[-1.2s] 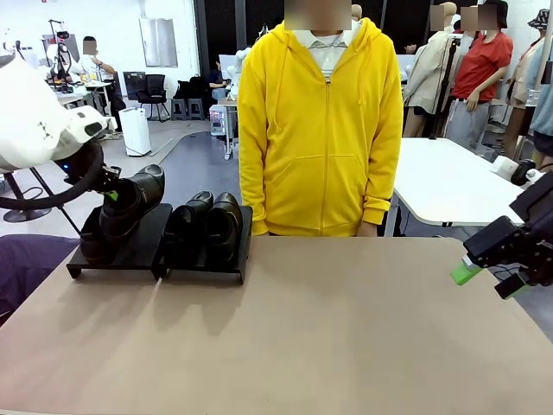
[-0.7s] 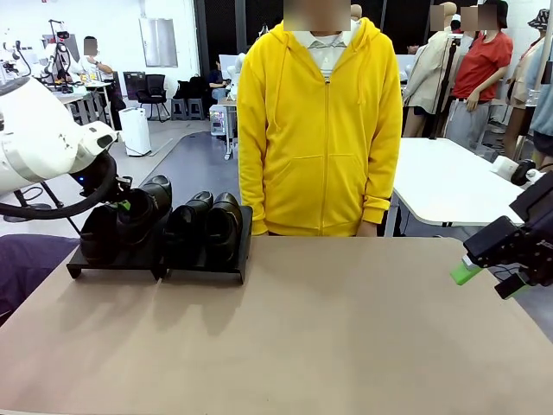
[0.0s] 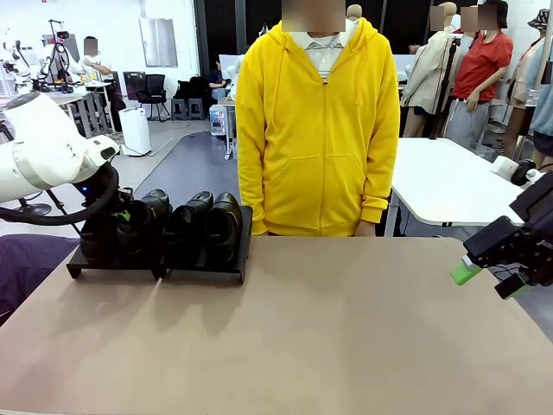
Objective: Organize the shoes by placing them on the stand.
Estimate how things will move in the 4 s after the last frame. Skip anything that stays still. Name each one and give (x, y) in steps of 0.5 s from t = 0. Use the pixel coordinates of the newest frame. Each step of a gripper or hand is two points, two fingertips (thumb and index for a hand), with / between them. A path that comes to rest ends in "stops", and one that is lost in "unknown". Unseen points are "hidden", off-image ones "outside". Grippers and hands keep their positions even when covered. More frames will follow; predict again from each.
human hand on the right: (356, 242)/(361, 252) (355, 241)/(360, 251) (355, 241)/(360, 251) (355, 241)/(361, 251) (356, 242)/(361, 252) (357, 242)/(362, 252) (357, 243)/(362, 252) (358, 243)/(363, 252) (353, 213)/(356, 221)
robot's left gripper: (126, 219)/(125, 219) (127, 220)/(123, 221) (137, 214)/(117, 217) (137, 202)/(107, 206) (70, 189)/(44, 194) (2, 232)/outside outside outside outside

